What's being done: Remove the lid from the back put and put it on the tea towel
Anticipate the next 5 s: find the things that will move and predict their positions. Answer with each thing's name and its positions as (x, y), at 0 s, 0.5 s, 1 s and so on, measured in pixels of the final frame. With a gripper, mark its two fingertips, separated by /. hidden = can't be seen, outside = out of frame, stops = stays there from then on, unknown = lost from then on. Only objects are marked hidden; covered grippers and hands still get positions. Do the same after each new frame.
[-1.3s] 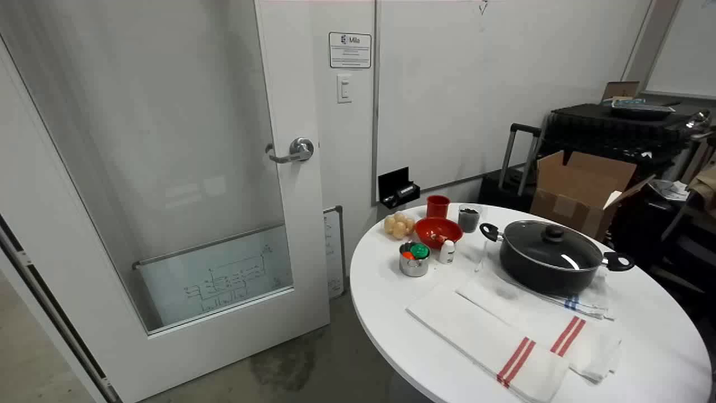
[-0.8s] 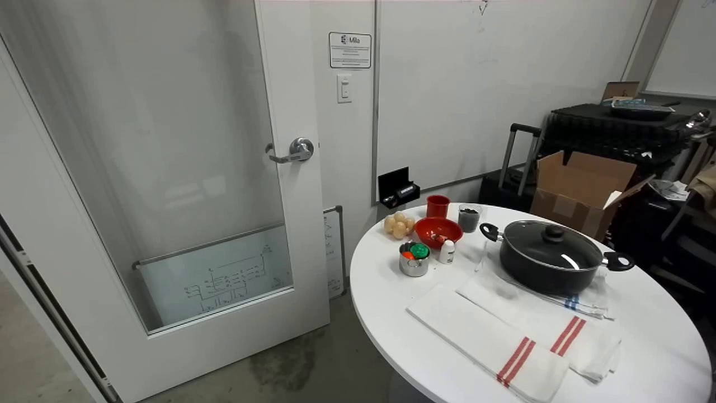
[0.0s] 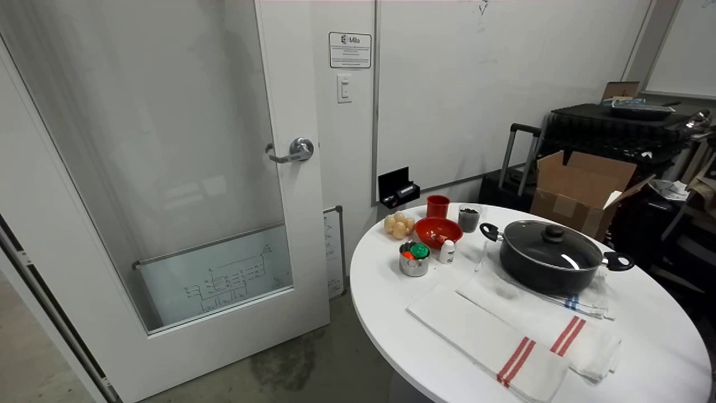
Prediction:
gripper: outside/(710, 180) (676, 187)/(646, 199) (626, 196)/(598, 207) (590, 205)/(562, 212) (580, 217)/(551, 220) (576, 227)/(548, 229) (573, 230)/(544, 233) (561, 234)/(546, 235) (561, 233)/(546, 235) (562, 226)/(547, 228) (555, 218)/(540, 221)

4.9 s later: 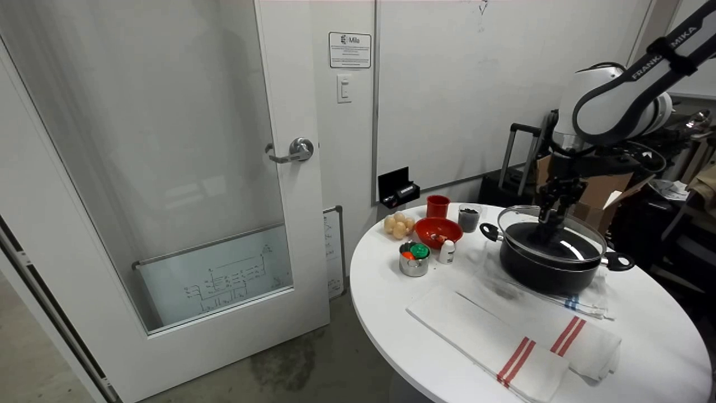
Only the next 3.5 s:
glass lid with black knob: (552, 233) (540, 246) (522, 269) (507, 293) (498, 309) (498, 316) stops
gripper: (559, 219)/(544, 222) (544, 229)/(530, 234) (523, 252)/(510, 260) (509, 275)/(497, 284) (501, 292)/(488, 300) (503, 301)/(490, 307) (501, 301)/(487, 310) (498, 287)/(477, 303)

